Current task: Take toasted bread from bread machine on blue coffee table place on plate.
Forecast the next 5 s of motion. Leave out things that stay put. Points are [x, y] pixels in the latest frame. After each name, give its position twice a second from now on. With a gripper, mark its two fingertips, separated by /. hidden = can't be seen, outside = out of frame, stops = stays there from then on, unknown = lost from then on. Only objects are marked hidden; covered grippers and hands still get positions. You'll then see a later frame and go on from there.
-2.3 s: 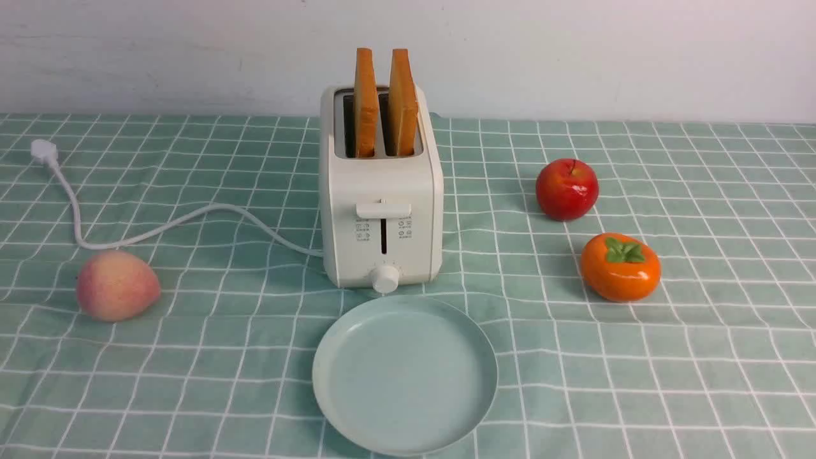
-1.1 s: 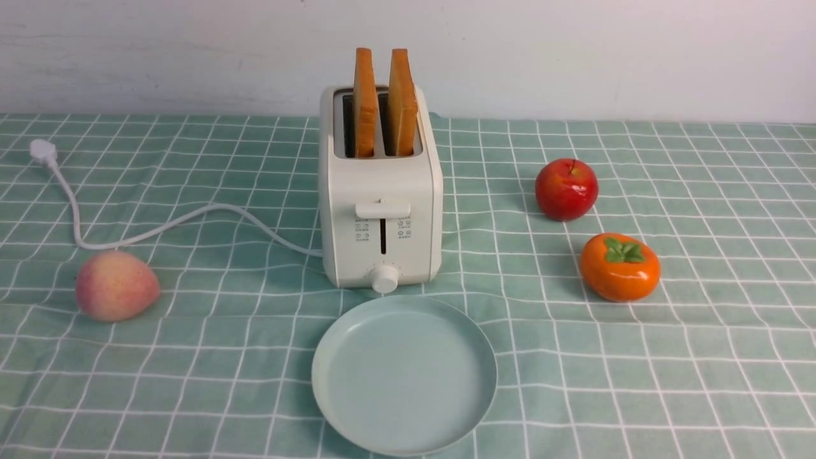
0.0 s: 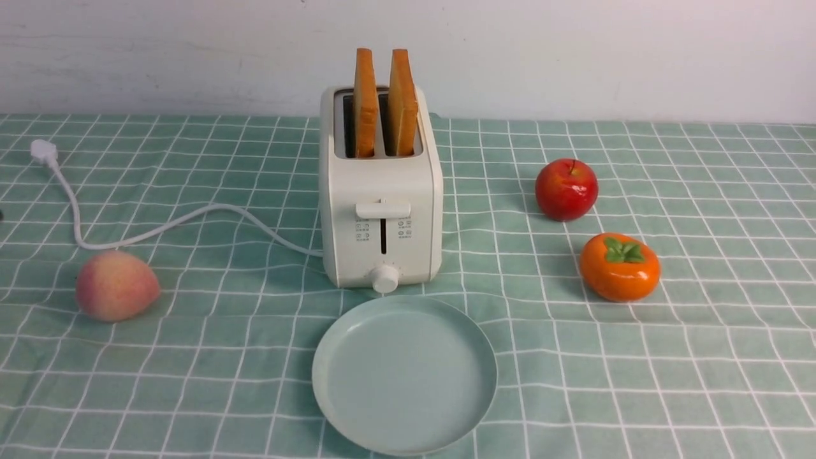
toasted bread slice: [403, 108] [403, 108] [403, 108] [405, 98] [407, 88] [544, 95] [447, 264] [385, 340] [404, 363] [413, 371] [413, 371]
robot's left gripper: outside [42, 400]/[76, 380] [108, 441]/[139, 426] [108, 434]/[139, 419] [108, 434]/[139, 419] [109, 421]/[140, 406] [117, 423]/[147, 409] [128, 424]/[158, 409] [172, 405]/[197, 386] [162, 110]/[178, 87] [329, 43]/[361, 34]
robot's right gripper: outside [606, 242]/[628, 249] [408, 107]/[436, 110] [386, 80]/[420, 83] [408, 65]/[417, 66] outside [421, 288]/[428, 294] [383, 317]/[404, 320] [543, 157]/[586, 138] [610, 176]/[627, 154] [633, 173]/[651, 152]

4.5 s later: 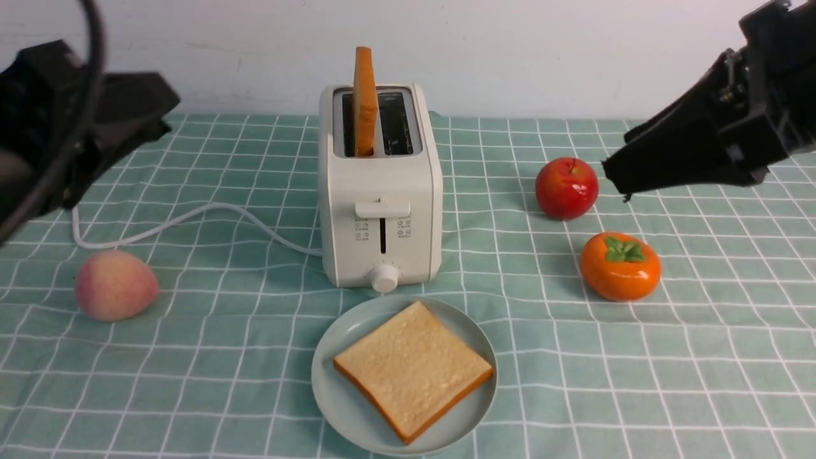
toasted bread slice: [366, 107] [366, 107] [366, 107] [366, 107] [373, 185] [380, 263] [388, 340] [393, 346] [395, 352] [390, 358] [390, 358]
robot's left gripper: [162, 110]/[178, 87] [329, 43]/[361, 34] [334, 78]/[371, 63] [349, 109]/[390, 93] [319, 43]/[328, 41] [71, 37]/[88, 38] [358, 321]/[367, 316] [395, 303]/[413, 290] [298, 337]/[351, 310] [299, 325]/[329, 306] [333, 346]/[333, 346]
robot's right gripper: [610, 176]/[627, 154] [633, 173]/[651, 152] [631, 188]/[652, 171] [631, 188]/[652, 172] [631, 188]/[652, 172] [631, 188]/[652, 172] [622, 184]/[642, 170] [613, 187]/[633, 174] [616, 186]/[629, 176] [673, 118]/[675, 118] [771, 48]/[774, 48]

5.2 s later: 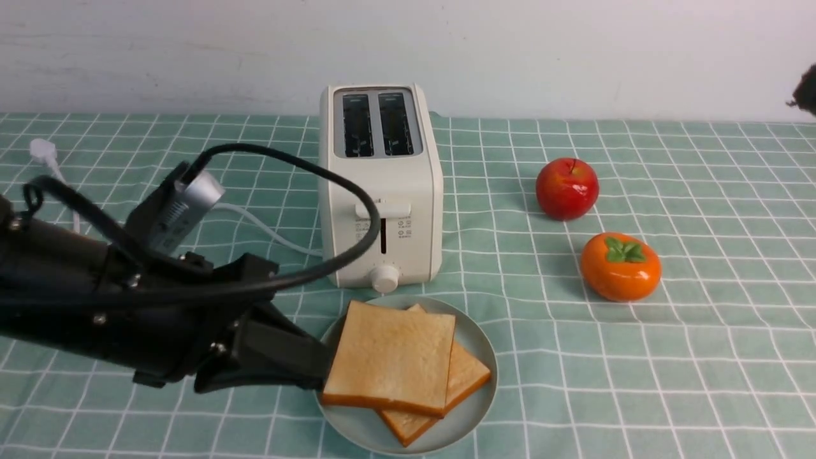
robot's left gripper: [323, 367]/[323, 367] outside outside outside outside outside outside outside outside stops
robot's right gripper: [801, 77]/[804, 79] outside outside outside [815, 375]/outside [815, 375]/outside [813, 376]/outside [812, 376]/outside outside outside outside

